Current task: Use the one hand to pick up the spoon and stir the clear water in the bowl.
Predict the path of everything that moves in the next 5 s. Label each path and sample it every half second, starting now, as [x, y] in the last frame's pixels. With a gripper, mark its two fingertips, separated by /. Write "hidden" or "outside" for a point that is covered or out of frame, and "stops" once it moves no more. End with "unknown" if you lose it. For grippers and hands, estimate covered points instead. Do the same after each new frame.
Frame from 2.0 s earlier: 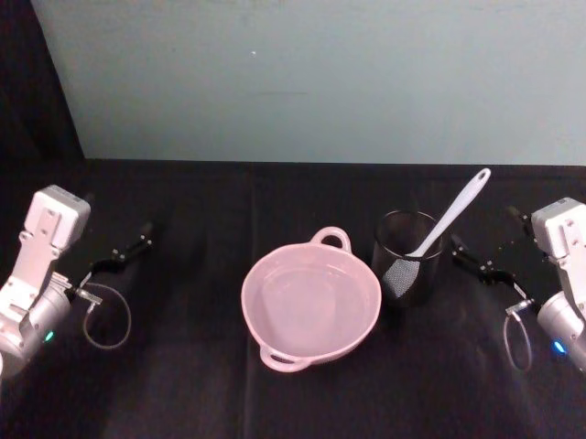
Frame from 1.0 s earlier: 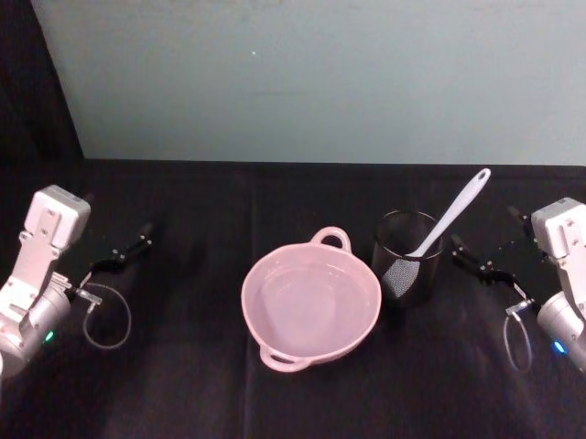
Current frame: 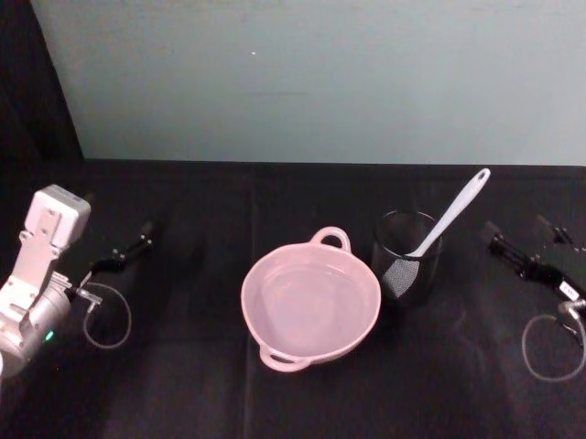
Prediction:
white silicone spatula spoon: [435, 235] [435, 235] [435, 235] [435, 235] [435, 235] [435, 235] [434, 235] [433, 234] [438, 224] [435, 191] [403, 166]
robot's right gripper: [487, 234]/[536, 226] [471, 201]/[498, 212] [450, 190]/[477, 204] [448, 189]/[479, 198] [442, 187]/[473, 195] [442, 187]/[474, 195] [448, 188]/[466, 193] [457, 192]/[462, 193] [461, 183]/[466, 184] [452, 145]/[458, 143] [412, 107]/[419, 103]

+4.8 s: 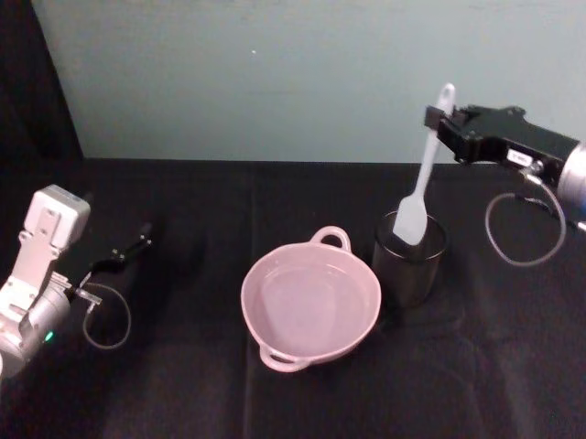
white silicone spatula spoon: [425, 168] [369, 163] [324, 216] [304, 245] [302, 249] [307, 258] [285, 267] [281, 252] [301, 233] [328, 236] [312, 260]
robot's right gripper: [431, 120]/[437, 117] [367, 115]/[373, 110] [305, 186]/[310, 179] [293, 217]/[298, 209] [293, 218]/[298, 211] [304, 227]/[308, 220] [278, 243]/[282, 235] [264, 226]/[269, 218] [290, 200]/[295, 193] [325, 204]/[330, 197] [312, 235]/[317, 228]

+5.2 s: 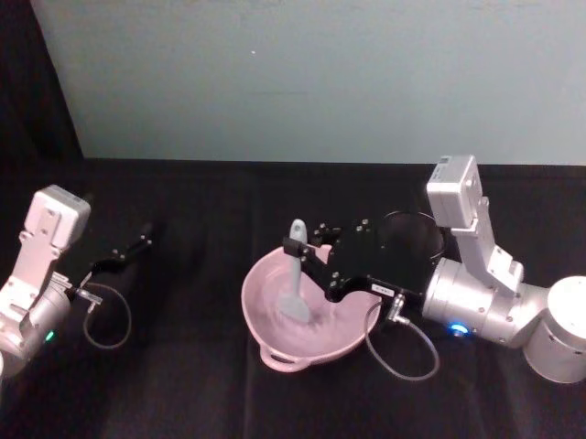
white silicone spatula spoon: [296, 273] [268, 261] [307, 231] [341, 238] [312, 269] [281, 272] [296, 244] [325, 232] [336, 249] [300, 269] [288, 249]
robot's right gripper: [288, 246]/[293, 239] [258, 230]/[263, 223] [302, 194]/[307, 188] [346, 206]/[351, 200] [316, 249]/[321, 242] [276, 243]/[281, 236] [280, 210]/[285, 204] [324, 196]/[330, 190] [337, 218]/[343, 212] [287, 246]/[292, 239] [266, 223]/[271, 216]

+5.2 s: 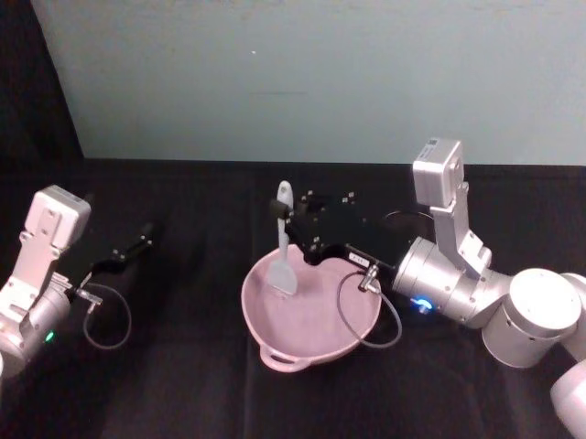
white silicone spatula spoon: [284, 241] [321, 223] [340, 234] [303, 263] [278, 256] [313, 233] [335, 243] [301, 267] [289, 254] [311, 241] [336, 229]
robot's right gripper: [275, 207]/[280, 201] [315, 188]/[321, 182] [337, 202]/[342, 196] [298, 236]/[304, 230] [261, 224]/[267, 218] [304, 197]/[309, 191] [335, 207]/[341, 201] [296, 239]/[301, 233] [272, 220]/[278, 214] [312, 201]/[318, 196] [332, 191]/[338, 186]

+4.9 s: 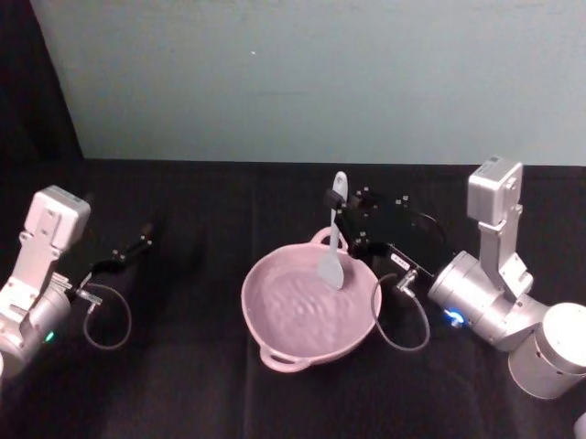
white silicone spatula spoon: [334, 233] [349, 208] [361, 195] [366, 191] [397, 175] [443, 162] [441, 178] [434, 202] [427, 227] [426, 233] [427, 233]
robot's right gripper: [330, 196]/[336, 191] [346, 165]/[353, 160] [362, 154]/[369, 149] [371, 147]/[378, 142] [407, 125]/[414, 121] [461, 111]/[468, 109] [461, 129]/[467, 128] [450, 161]/[455, 161] [444, 184]/[449, 184] [443, 188]/[449, 187] [437, 186]/[452, 185]

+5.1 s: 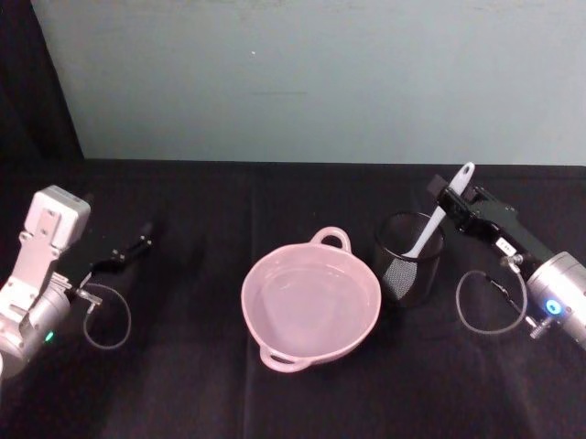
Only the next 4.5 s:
robot's right gripper: [435, 185]/[453, 184] [426, 187]/[462, 184] [425, 188]/[463, 185] [435, 196]/[477, 191] [441, 208]/[489, 195] [472, 233]/[528, 214] [523, 250]/[584, 234] [536, 251]/outside stops

